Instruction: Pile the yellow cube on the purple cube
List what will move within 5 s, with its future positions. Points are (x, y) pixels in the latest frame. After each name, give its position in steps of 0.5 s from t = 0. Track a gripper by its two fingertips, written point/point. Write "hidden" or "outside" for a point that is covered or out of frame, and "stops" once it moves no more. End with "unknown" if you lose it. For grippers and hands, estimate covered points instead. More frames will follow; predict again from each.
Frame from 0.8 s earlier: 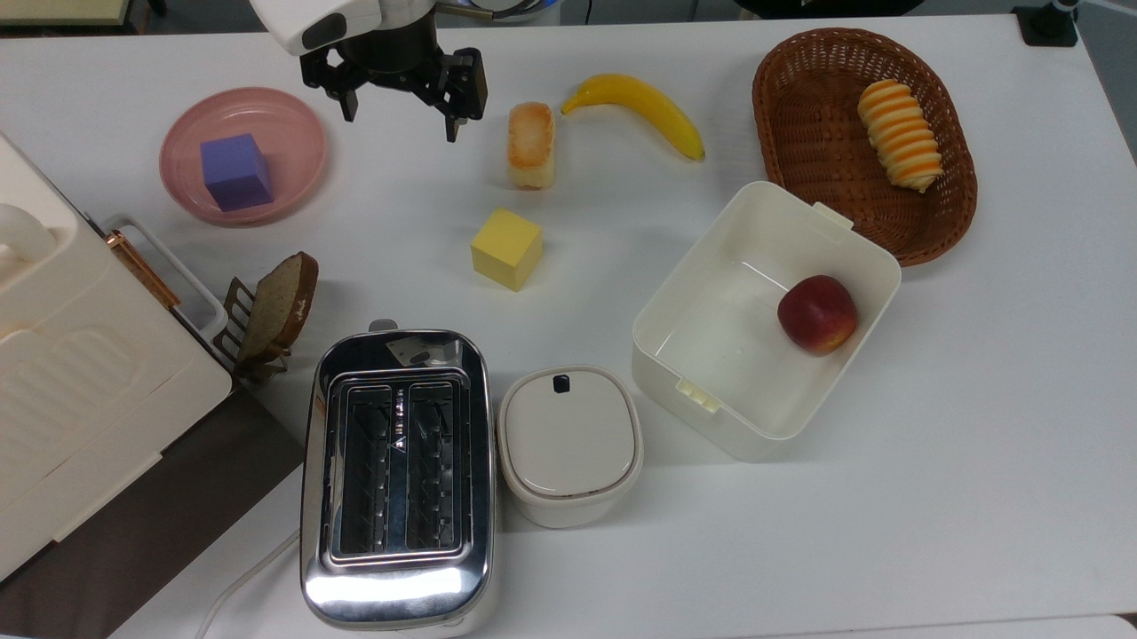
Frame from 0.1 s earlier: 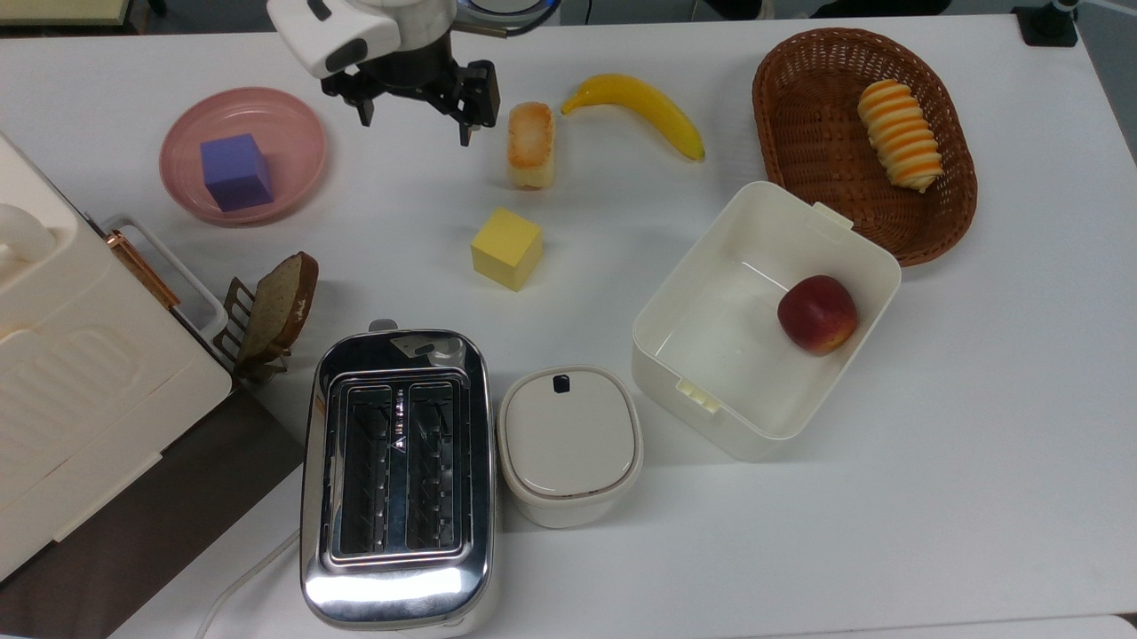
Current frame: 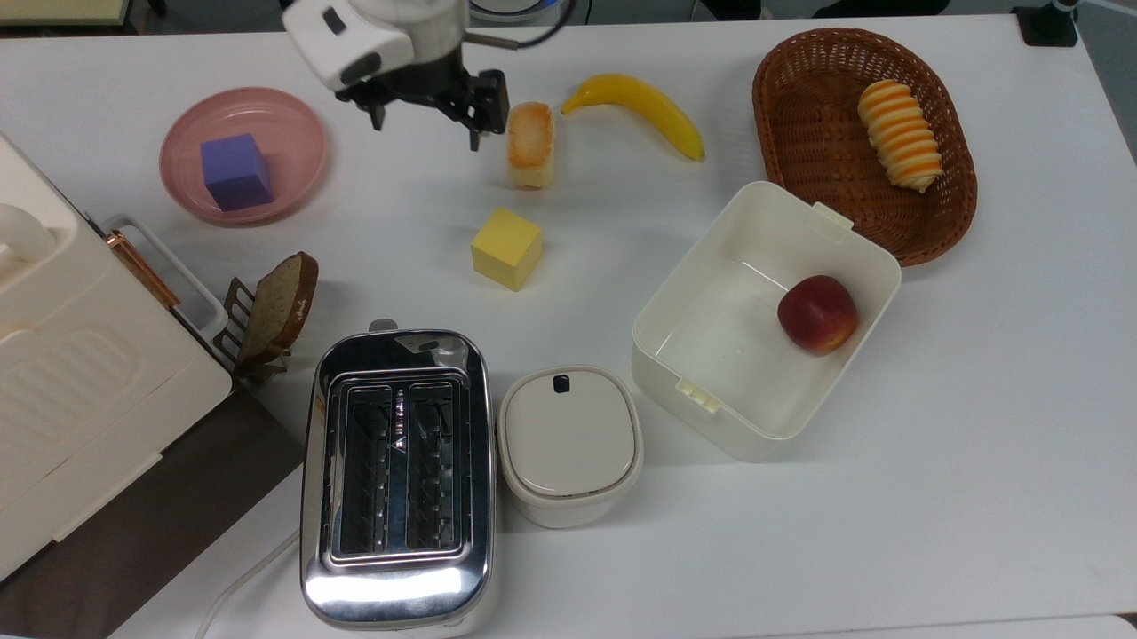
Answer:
yellow cube: (506, 249) (507, 249) (519, 259) (430, 174) (266, 138) (164, 120) (181, 135) (198, 147) (208, 147) stops
gripper: (382, 121)/(470, 139) (453, 181)/(525, 210) (495, 248)/(558, 275) (428, 188)/(475, 200) (232, 136)/(279, 145) (146, 126)/(190, 134) (167, 147)/(211, 154) (180, 154)/(225, 160) (190, 154)/(236, 159) (177, 141)/(249, 150) (171, 80)/(254, 86)

